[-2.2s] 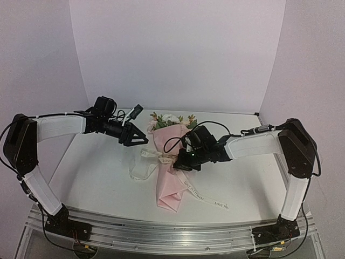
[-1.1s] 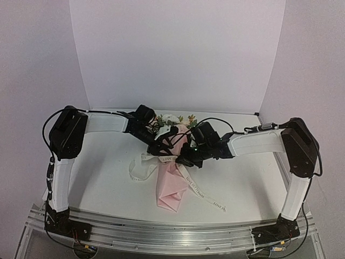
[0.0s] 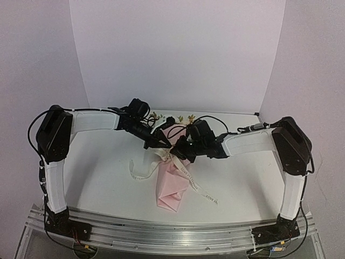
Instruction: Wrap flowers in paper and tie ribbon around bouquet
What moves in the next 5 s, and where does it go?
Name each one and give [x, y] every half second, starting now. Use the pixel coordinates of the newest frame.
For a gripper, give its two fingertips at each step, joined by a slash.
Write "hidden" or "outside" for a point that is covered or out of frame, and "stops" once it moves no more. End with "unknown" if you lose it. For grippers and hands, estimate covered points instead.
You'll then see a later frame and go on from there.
robot's left gripper: [171, 146]/[171, 146] [170, 153]/[170, 153] [169, 147]/[167, 155] [157, 127]/[156, 132] [168, 143]/[167, 148] [166, 145]/[163, 152] [168, 149]/[166, 153] [166, 149]/[166, 149] [165, 146]/[165, 146] [167, 145]/[167, 145] [167, 144]/[167, 144]
robot's right gripper: [172, 151]/[172, 152] [168, 150]/[168, 150] [167, 152]/[167, 152] [166, 152]/[166, 152] [166, 152]/[166, 152] [166, 152]/[166, 152] [165, 151]/[165, 151] [165, 152]/[165, 152] [167, 144]/[171, 146] [166, 150]/[175, 147] [150, 170]/[150, 155]

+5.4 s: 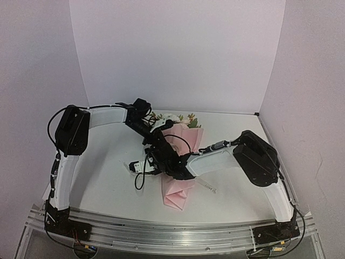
robot's left gripper: [167, 145]/[167, 145] [167, 146]/[167, 146] [168, 145]/[168, 145] [168, 144]/[168, 144] [167, 144]/[167, 144] [166, 140]/[166, 140] [159, 148]/[159, 148] [157, 151]/[157, 151] [157, 151]/[157, 151] [148, 146]/[148, 146] [143, 158]/[143, 158]
robot's right gripper: [151, 162]/[147, 149] [155, 159]/[151, 147] [158, 153]/[158, 153] [160, 142]/[160, 142] [171, 144]/[171, 144] [186, 155]/[186, 155] [195, 168]/[195, 168] [201, 177]/[201, 177] [200, 183]/[200, 183] [201, 167]/[201, 167] [206, 168]/[206, 168]

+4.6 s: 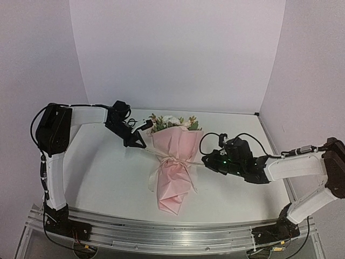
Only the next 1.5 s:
cream printed ribbon: [171, 166] [171, 170] [173, 173] [175, 173]
robot's left gripper: [145, 147]/[145, 147] [143, 161]/[143, 161] [143, 163]/[143, 163] [136, 152]/[139, 157]
robot's right gripper: [203, 159]/[203, 159] [207, 171]/[207, 171] [205, 177]/[207, 177] [210, 162]/[225, 169]

